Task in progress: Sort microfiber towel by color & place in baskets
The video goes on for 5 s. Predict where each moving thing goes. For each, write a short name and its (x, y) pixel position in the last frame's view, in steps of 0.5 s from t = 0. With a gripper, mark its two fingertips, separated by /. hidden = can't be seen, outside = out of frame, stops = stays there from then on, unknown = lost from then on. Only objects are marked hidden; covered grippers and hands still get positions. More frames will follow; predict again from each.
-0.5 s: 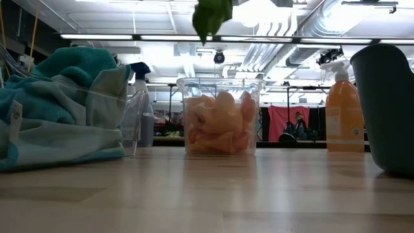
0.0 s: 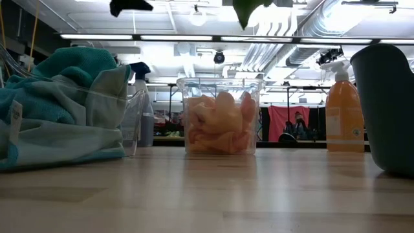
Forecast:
green microfiber towel: (249, 6) (304, 8) (359, 9) (404, 14) (407, 32) (409, 50) (411, 61) stops
left gripper: (153, 8)/(151, 0) (154, 12)/(155, 3) (155, 16)/(158, 6) (156, 19)/(161, 9) (155, 20)/(161, 10) (155, 20)/(161, 11) (155, 20)/(160, 11) (157, 15)/(161, 5) outside outside outside
right gripper: outside outside outside outside outside outside (374, 26)/(378, 21) (352, 30)/(343, 3) (282, 36)/(287, 22) outside outside

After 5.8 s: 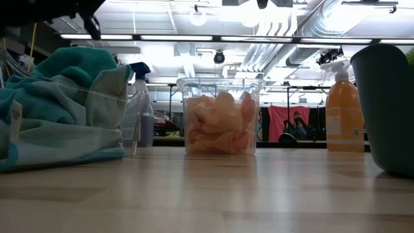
left gripper: outside (115, 21)/(114, 17) (119, 46)/(119, 42) (120, 49)/(119, 45) (120, 49)/(119, 45) (120, 49)/(119, 45) (118, 46)/(117, 41) (110, 28)/(109, 23) (105, 17)/(104, 12) stops
right gripper: outside outside (300, 6)/(302, 3) (323, 19)/(325, 14) (326, 51)/(327, 47) (345, 48)/(347, 44) stops

